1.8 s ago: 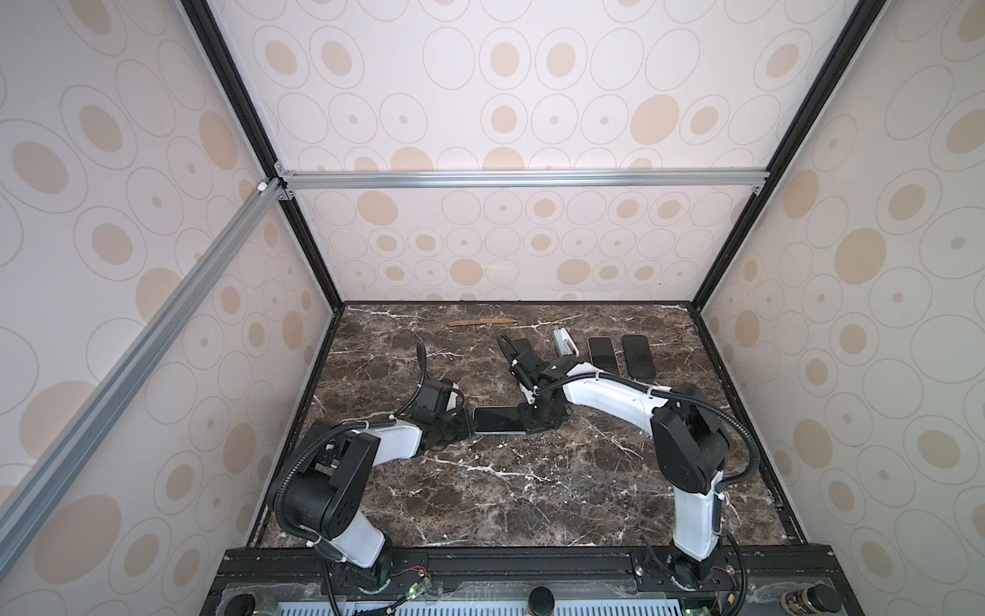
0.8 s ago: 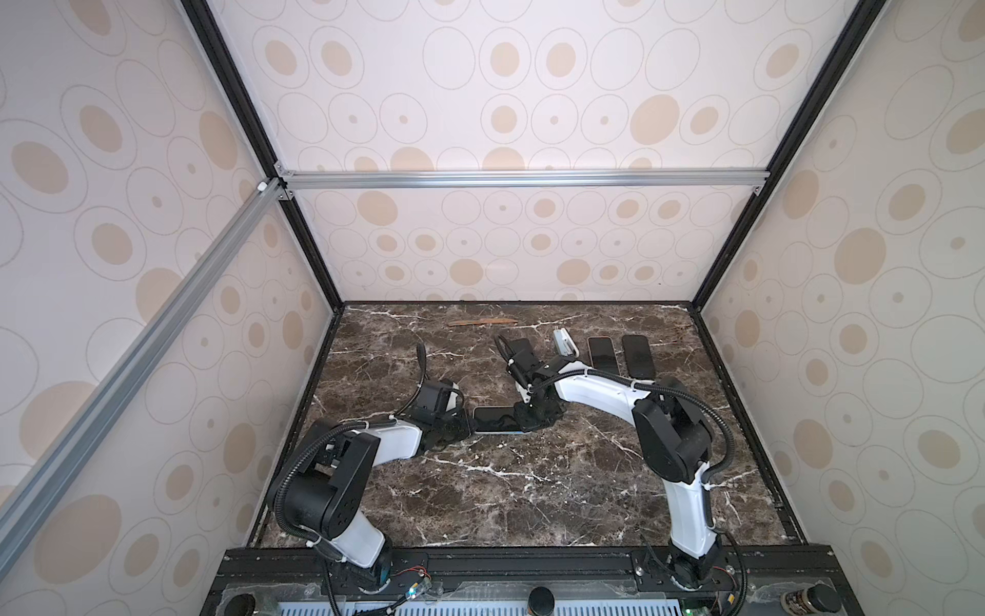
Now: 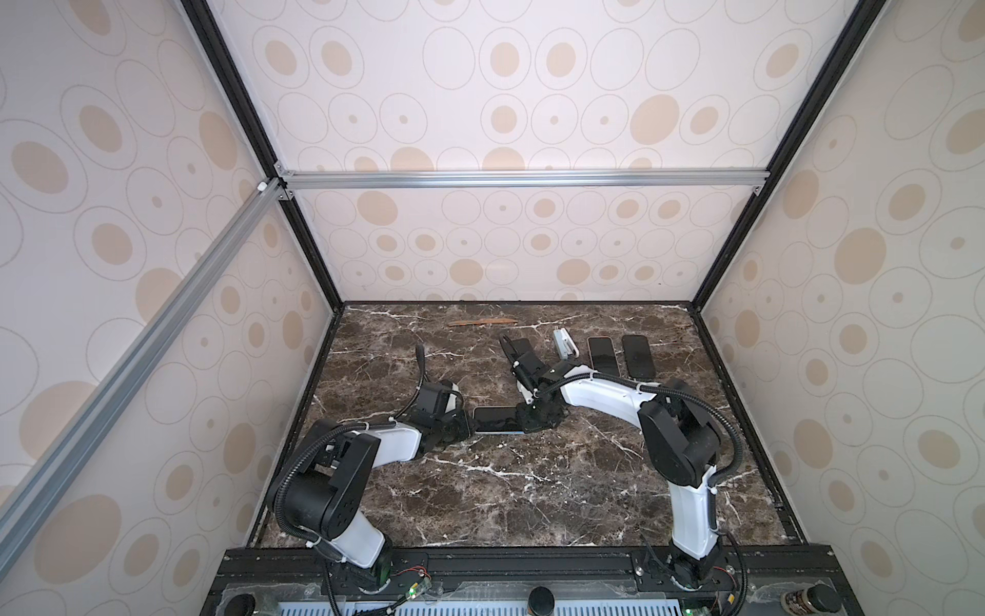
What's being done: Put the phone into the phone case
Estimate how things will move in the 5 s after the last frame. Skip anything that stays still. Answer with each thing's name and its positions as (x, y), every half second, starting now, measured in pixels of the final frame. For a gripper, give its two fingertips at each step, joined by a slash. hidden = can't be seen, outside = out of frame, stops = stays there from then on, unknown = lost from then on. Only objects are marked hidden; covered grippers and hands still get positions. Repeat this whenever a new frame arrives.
robot's left gripper: (475, 427)/(478, 426) (475, 427)/(478, 426) (475, 427)/(478, 426) (463, 411)/(469, 409) (447, 383)/(454, 380) (435, 394)/(443, 390) (434, 395)/(442, 391) (441, 402)/(449, 399) (450, 410)/(457, 406) stops
robot's right gripper: (532, 433)/(532, 433) (531, 434)/(531, 434) (531, 434)/(531, 434) (530, 430)/(533, 429) (500, 423)/(522, 396) (501, 435)/(514, 406) (502, 419)/(518, 401) (515, 424)/(539, 415) (520, 432)/(524, 430) stops

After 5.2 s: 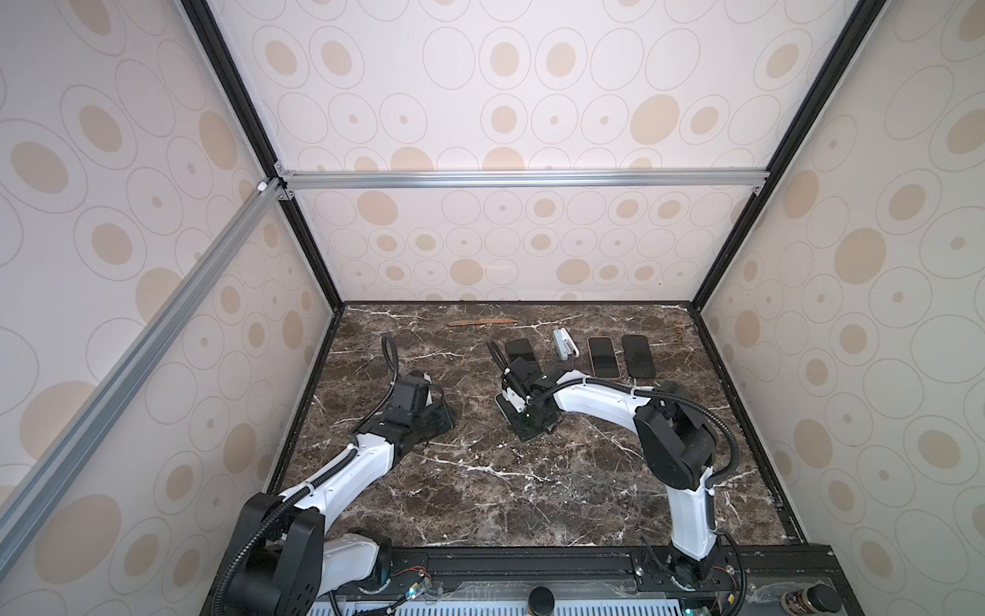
black phone in light-blue case: (520, 414) (520, 414) (520, 414) (520, 414) (520, 414) (520, 414) (520, 414) (520, 414) (512, 405) (497, 387) (491, 377)
robot's left gripper: (450, 417)/(458, 413) (451, 419)/(458, 415) (455, 401)/(462, 398) (456, 404)/(463, 401) (456, 411)/(463, 408) (453, 414)/(460, 411) (449, 406)/(456, 403) (449, 402)/(457, 399) (445, 399)/(454, 396) (442, 399)/(451, 395) (399, 356)/(422, 347)
robot's right gripper: (524, 438)/(525, 438) (524, 439)/(525, 438) (524, 439)/(525, 439) (524, 440)/(525, 439) (523, 440)/(525, 439) (523, 439)/(525, 438) (523, 429)/(530, 424) (510, 422)/(541, 405) (508, 424)/(530, 414) (477, 387)/(506, 380) (537, 339)/(576, 332)

